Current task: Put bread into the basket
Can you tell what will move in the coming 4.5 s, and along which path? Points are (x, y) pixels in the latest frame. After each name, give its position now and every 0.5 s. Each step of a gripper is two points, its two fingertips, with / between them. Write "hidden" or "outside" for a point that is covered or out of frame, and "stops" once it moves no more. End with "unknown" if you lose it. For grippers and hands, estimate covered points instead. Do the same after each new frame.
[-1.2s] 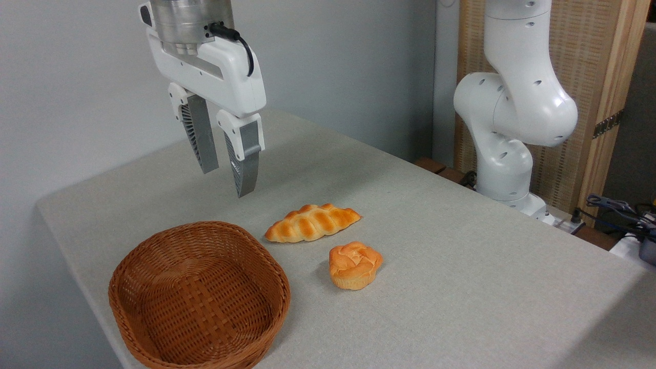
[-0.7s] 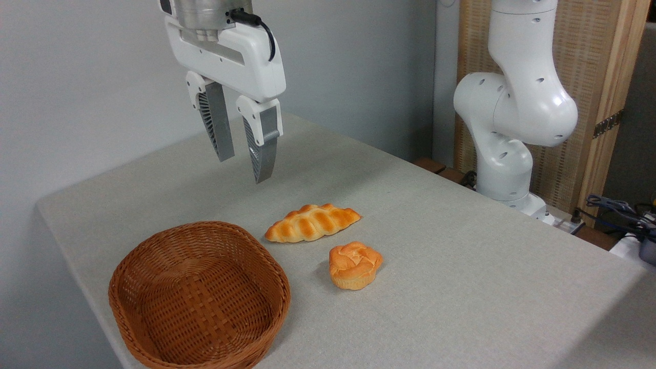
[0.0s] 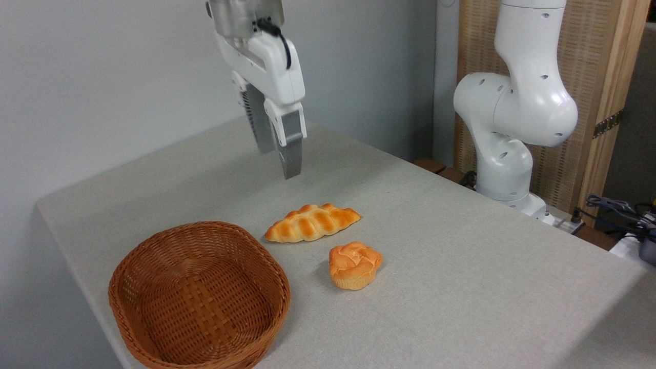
long ridged bread roll: (313, 222) (313, 222) (312, 222) (312, 222) (312, 222) (259, 231) (206, 240) (207, 280) stops
white gripper with gray fingers: (266, 152)/(292, 176) (294, 183)/(305, 213) (297, 194)/(306, 219) (300, 204)/(307, 226) (303, 214)/(309, 232) (256, 220)/(259, 237) (208, 225)/(210, 243) (200, 243)/(202, 270) (200, 196)/(217, 219) (237, 162)/(275, 187)

